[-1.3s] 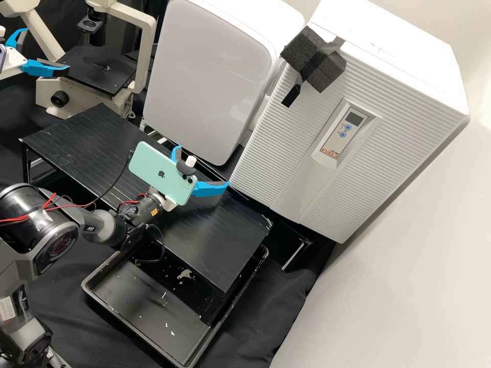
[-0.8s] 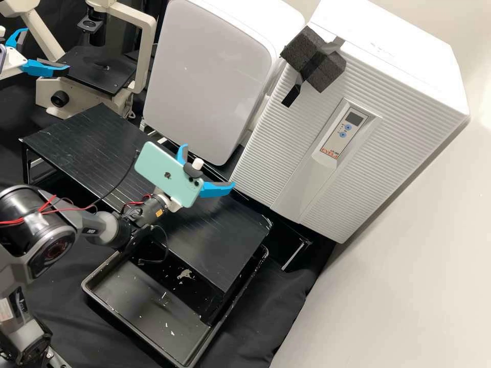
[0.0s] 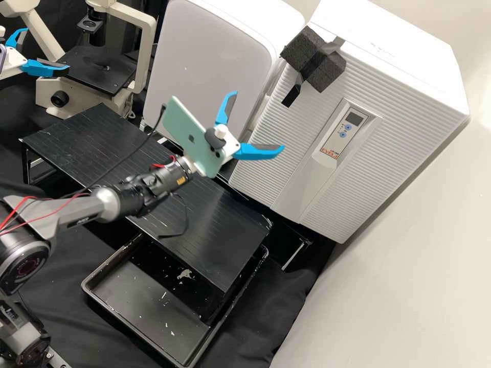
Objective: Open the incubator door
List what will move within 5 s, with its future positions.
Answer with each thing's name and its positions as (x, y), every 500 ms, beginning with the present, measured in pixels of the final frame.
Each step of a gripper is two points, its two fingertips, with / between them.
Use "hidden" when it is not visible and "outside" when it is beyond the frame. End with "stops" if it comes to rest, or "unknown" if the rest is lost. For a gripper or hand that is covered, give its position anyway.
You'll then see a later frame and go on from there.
white ribbed incubator door: (338, 140) (338, 140) (338, 140) (338, 140) (338, 140) (338, 140) (338, 140) (338, 140) (338, 145) (338, 155) (344, 173)
right gripper: (236, 93)/(284, 147) (250, 99)/(287, 156) (263, 105)/(290, 164) (265, 106)/(290, 161) (265, 106)/(289, 155) (265, 107)/(288, 149) (265, 107)/(284, 140) (265, 107)/(281, 130) (263, 115)/(278, 137) (264, 142)/(273, 162) (258, 141)/(266, 164)

